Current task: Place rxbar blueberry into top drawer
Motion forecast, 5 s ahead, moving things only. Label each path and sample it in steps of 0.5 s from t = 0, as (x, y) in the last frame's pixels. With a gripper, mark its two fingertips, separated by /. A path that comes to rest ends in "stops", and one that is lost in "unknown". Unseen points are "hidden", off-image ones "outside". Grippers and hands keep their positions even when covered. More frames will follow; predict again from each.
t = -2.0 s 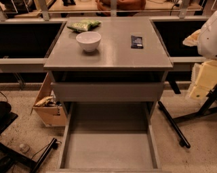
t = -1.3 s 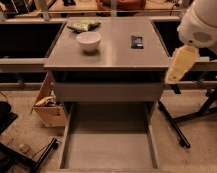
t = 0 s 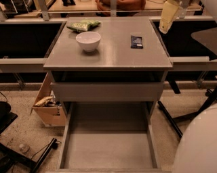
robot gripper: (166, 7)/(163, 32) (153, 14)/(164, 30) (140, 21)/(165, 27) (130, 26)/(165, 26) (126, 27)/(163, 27) (120, 30)/(158, 29) (116, 33)/(154, 32) (117, 36)/(154, 34) (118, 40)/(154, 37) (121, 43)/(155, 40) (122, 42)/(155, 39)

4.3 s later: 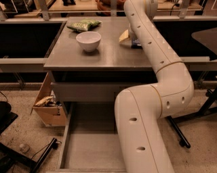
dark blue rxbar: (137, 42) (137, 42) (137, 42) (137, 42) (137, 42) (137, 42) (137, 42) (136, 42) (135, 38) (133, 34) (131, 29)
robot gripper: (120, 43)/(155, 39) (122, 43)/(155, 40) (121, 40)/(154, 38) (120, 42)/(152, 39) (121, 41)/(151, 38) (123, 41)/(149, 38) (124, 41)/(148, 38) (126, 41)/(144, 38) (126, 37)/(141, 35) (125, 30)/(139, 29) (124, 24)/(137, 23)

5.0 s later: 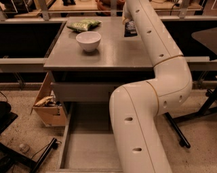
dark blue rxbar: (131, 29) (129, 28) (127, 30) (125, 34) (123, 33) (122, 32) (122, 26) (124, 20) hidden hidden hidden
robot gripper: (124, 24)/(137, 23) (122, 23)/(135, 22) (119, 26)/(133, 24) (117, 30)/(131, 28) (115, 29)/(129, 27) (113, 27)/(128, 26) (113, 21)/(128, 20) (118, 14)/(133, 13) (127, 9)/(143, 10) (135, 10)/(151, 12) (141, 14)/(157, 17)

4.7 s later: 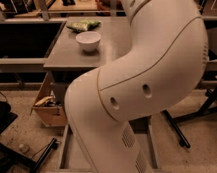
dark blue rxbar: hidden (151, 23) (148, 28) (146, 33) (152, 43) (161, 61) hidden hidden hidden hidden hidden
robot gripper: (137, 10)/(154, 13) (142, 16)/(158, 19) (142, 22)/(159, 26) (141, 26)/(159, 30) (146, 36)/(163, 41) (156, 54)/(171, 59) (160, 72)/(173, 78) (164, 85)/(175, 92) (173, 89)/(183, 96) (178, 92)/(188, 99) (175, 105)/(184, 113)

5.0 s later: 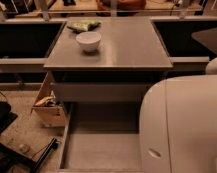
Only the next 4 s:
dark blue rxbar: hidden hidden hidden (152, 132) (146, 133) (137, 136) (127, 140) (127, 140) (124, 140)
robot gripper: (175, 105)/(184, 113) (168, 116)/(174, 124) (157, 121)/(161, 128) (148, 122)/(150, 130) (142, 124)/(145, 131) (133, 127)/(136, 134) (123, 131)/(126, 137) (123, 131)/(130, 138) (119, 128)/(140, 140)

